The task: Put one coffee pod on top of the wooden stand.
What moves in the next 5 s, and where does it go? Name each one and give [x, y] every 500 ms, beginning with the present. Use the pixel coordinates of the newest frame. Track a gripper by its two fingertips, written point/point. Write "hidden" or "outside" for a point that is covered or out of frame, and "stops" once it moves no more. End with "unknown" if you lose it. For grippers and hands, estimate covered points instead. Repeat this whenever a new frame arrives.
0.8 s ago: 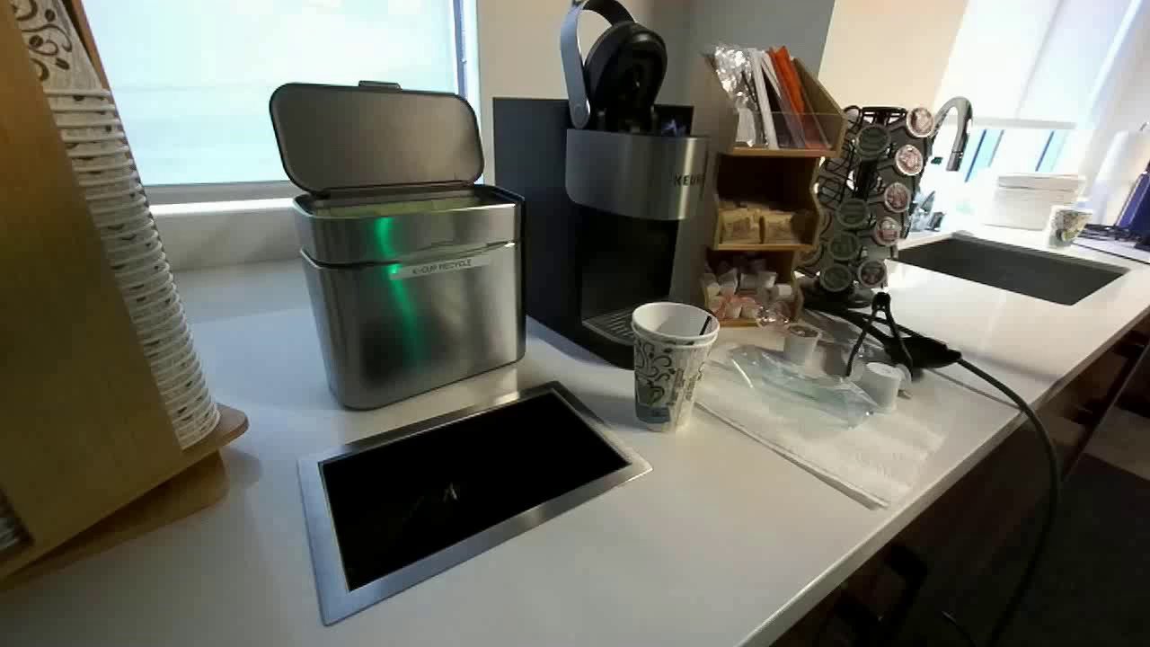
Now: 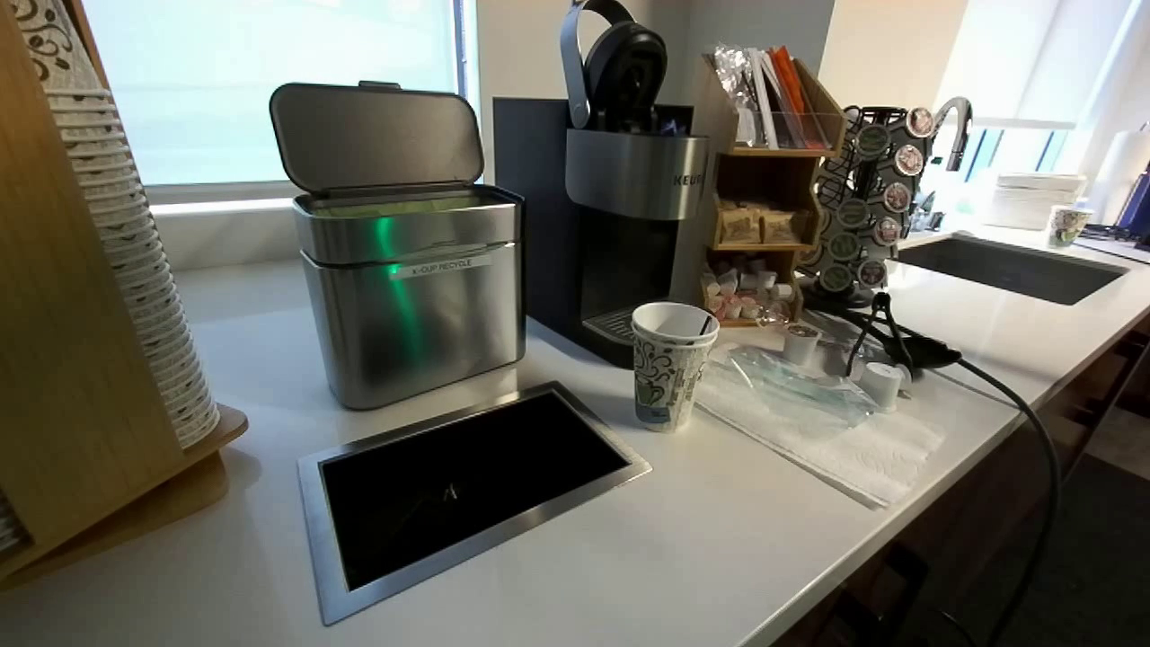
white coffee pod: [880, 385] [880, 385] [880, 385] [880, 385] [880, 385] [880, 385] [880, 385] [880, 385] [874, 382] [869, 351] [867, 302]
gripper: outside outside/[1094, 241] [1134, 248]/[1022, 255] [981, 341]/[876, 329] [943, 393]/[853, 368] [944, 390]/[857, 364] [923, 361]/[846, 333] [912, 374]/[842, 347] [886, 394]/[849, 380] [874, 372]/[855, 365] [881, 322]/[866, 315]

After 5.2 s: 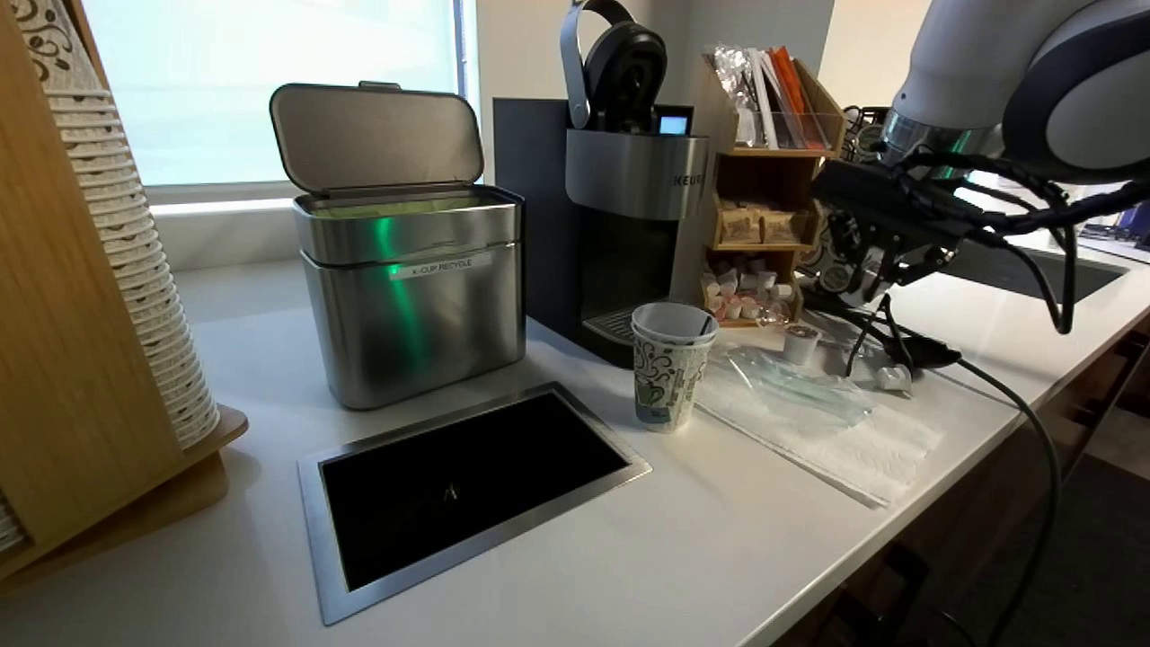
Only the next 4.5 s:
white coffee pod: [866, 282] [849, 288] [832, 293] [867, 274] [913, 176] hidden hidden hidden hidden [767, 56]
gripper: [869, 300]/[854, 293] [843, 265]/[828, 259] [848, 304]/[834, 299] [873, 284]/[860, 277] [918, 187]/[904, 177] [1030, 62]/[1017, 51] [1024, 34]/[1011, 23] outside outside [773, 53]/[760, 48]

